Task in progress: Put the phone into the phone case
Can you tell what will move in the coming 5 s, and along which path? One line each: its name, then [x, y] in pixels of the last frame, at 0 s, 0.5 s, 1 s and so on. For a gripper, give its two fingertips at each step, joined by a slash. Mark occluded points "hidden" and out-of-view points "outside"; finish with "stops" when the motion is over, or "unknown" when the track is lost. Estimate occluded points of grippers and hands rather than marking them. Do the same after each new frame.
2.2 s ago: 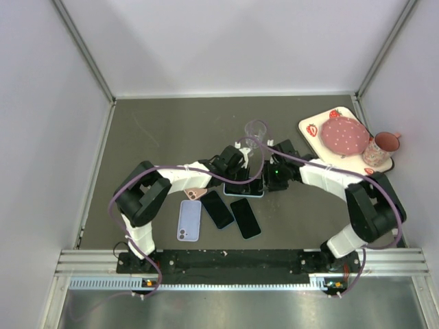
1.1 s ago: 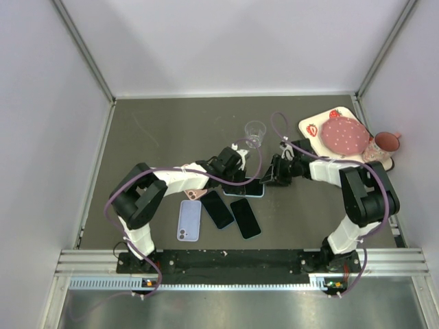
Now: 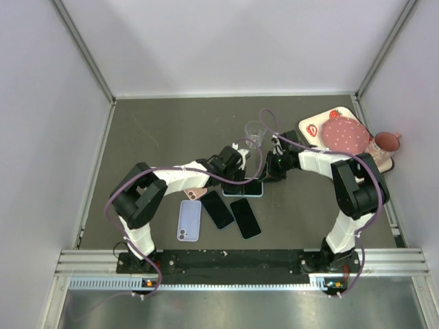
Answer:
phone in light blue case: [244, 187] [244, 187] [244, 187] [244, 187] [245, 187] [256, 185] [277, 180] [288, 176] stops
robot's left gripper: [242, 193]/[243, 193] [242, 193]/[243, 193] [235, 185]/[243, 187] [217, 184]/[224, 184] [221, 187]/[227, 186] [236, 188]/[239, 188] [262, 184]/[264, 184] [263, 181]/[268, 182] [218, 159]/[229, 160] [176, 184]/[187, 181] [184, 182]/[184, 182]
robot's right gripper: [260, 181]/[262, 182] [261, 180]/[262, 180] [260, 170]/[267, 170] [267, 166]/[276, 167] [265, 168]/[274, 169] [265, 169]/[274, 170] [267, 168]/[276, 169] [270, 168]/[280, 169] [269, 170]/[278, 171] stops

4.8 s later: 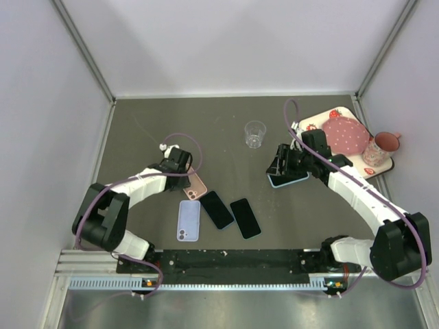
pink phone case: [191, 182] [203, 177] [245, 169] [243, 175] [242, 177] [243, 177] [243, 176] [245, 173] [246, 172] [243, 178] [238, 181]
robot's left gripper: [179, 187]/[185, 185] [193, 176]/[193, 176] [237, 162]/[237, 162] [228, 160]/[238, 167] [212, 178]/[222, 179] [225, 187]/[232, 186] [230, 190]/[237, 189] [229, 183]/[236, 182] [230, 176]/[232, 176] [225, 173]/[225, 173] [215, 176]/[219, 176]
robot's right gripper: [267, 172]/[277, 173] [269, 174]/[279, 175] [272, 175]/[282, 176] [273, 174]/[283, 175] [268, 176]/[278, 177] [259, 163]/[268, 165] [252, 164]/[260, 167] [253, 180]/[262, 182] [256, 180]/[265, 182] [260, 178]/[269, 179] [261, 179]/[271, 180]

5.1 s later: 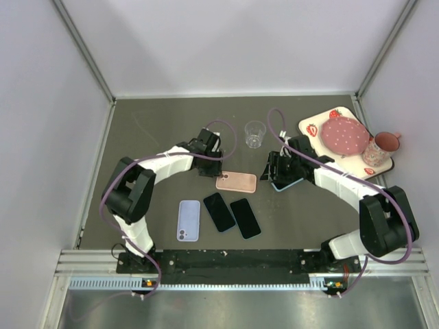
black phone with teal edge: [246, 219] [246, 219] [246, 219] [246, 219] [246, 219] [245, 219] [245, 219] [245, 219] [249, 217] [260, 220] [263, 221]
robot's left gripper: [213, 176]/[221, 176] [210, 168]/[219, 171] [210, 170]/[221, 175] [223, 179]/[231, 184] [236, 192]/[242, 197] [238, 197]/[244, 201] [237, 201]/[242, 205] [232, 201]/[238, 205] [234, 202]/[239, 206] [240, 212]/[245, 216] [242, 224]/[246, 228]
robot's right gripper: [261, 179]/[271, 180] [260, 176]/[274, 177] [259, 179]/[277, 180] [255, 188]/[272, 188] [250, 225]/[268, 228] [245, 225]/[260, 233] [245, 229]/[260, 237] [241, 230]/[256, 239] [244, 226]/[260, 234] [257, 224]/[276, 232] [263, 215]/[283, 220]

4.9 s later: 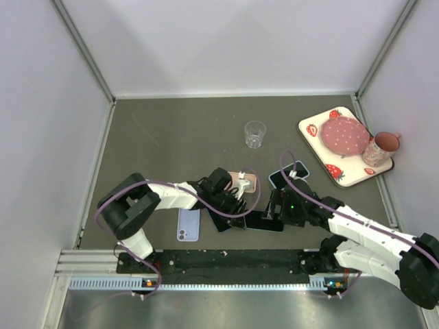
black phone with teal edge: [263, 221] [262, 219] [262, 219] [261, 219] [254, 214] [253, 210] [231, 188] [226, 180] stops
robot's left gripper: [242, 224]/[246, 228] [233, 212]/[241, 216] [239, 216]/[246, 217] [240, 216]/[247, 216] [241, 214]/[246, 214] [246, 210]/[247, 210] [224, 187]/[225, 187] [217, 182]/[217, 182] stops
robot's right gripper: [263, 216]/[283, 221] [264, 211]/[284, 216] [265, 212]/[284, 216] [267, 216]/[280, 220] [265, 215]/[272, 218] [262, 212]/[274, 215] [254, 190]/[272, 191] [243, 187]/[257, 184] [240, 183]/[251, 178] [239, 179]/[243, 177] [239, 180]/[242, 177]

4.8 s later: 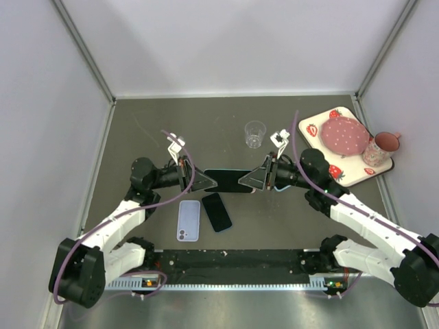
black phone with teal edge: [228, 181] [228, 179] [227, 181] [241, 176] [257, 172] [256, 178] [250, 173] [241, 171] [235, 175] stops
robot's left gripper: [217, 182]/[217, 182] [216, 180]/[217, 181] [216, 181]/[216, 181] [211, 171]/[215, 175] [197, 173]/[207, 174] [202, 176]/[212, 177] [201, 175]/[211, 177] [200, 176]/[210, 178] [200, 177]/[210, 179] stops
robot's right gripper: [239, 179]/[241, 177] [240, 181]/[243, 178] [242, 182]/[242, 182] [245, 183]/[245, 183] [266, 173]/[266, 173] [267, 181]/[267, 181] [262, 177]/[262, 177] [249, 171]/[249, 171] [244, 173]/[244, 174] [245, 178]/[245, 178] [245, 180]/[246, 180]

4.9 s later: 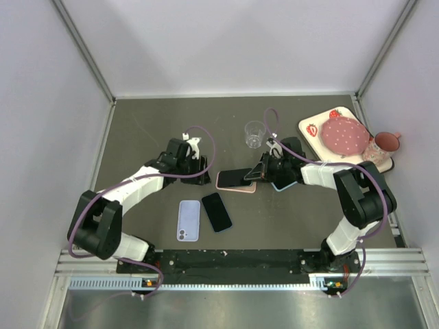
robot's left gripper: [200, 180]/[210, 181] [203, 178]/[213, 179] [216, 175]/[225, 177] [233, 178]/[233, 178] [239, 181]/[239, 181] stops
robot's right gripper: [246, 180]/[246, 180] [246, 181]/[246, 181] [246, 183]/[246, 183] [247, 183]/[247, 183] [247, 185]/[247, 185] [244, 184]/[249, 187] [245, 184]/[254, 187] [250, 186]/[262, 189] [253, 188]/[259, 191] [252, 189]/[254, 190] [252, 190]/[254, 191]

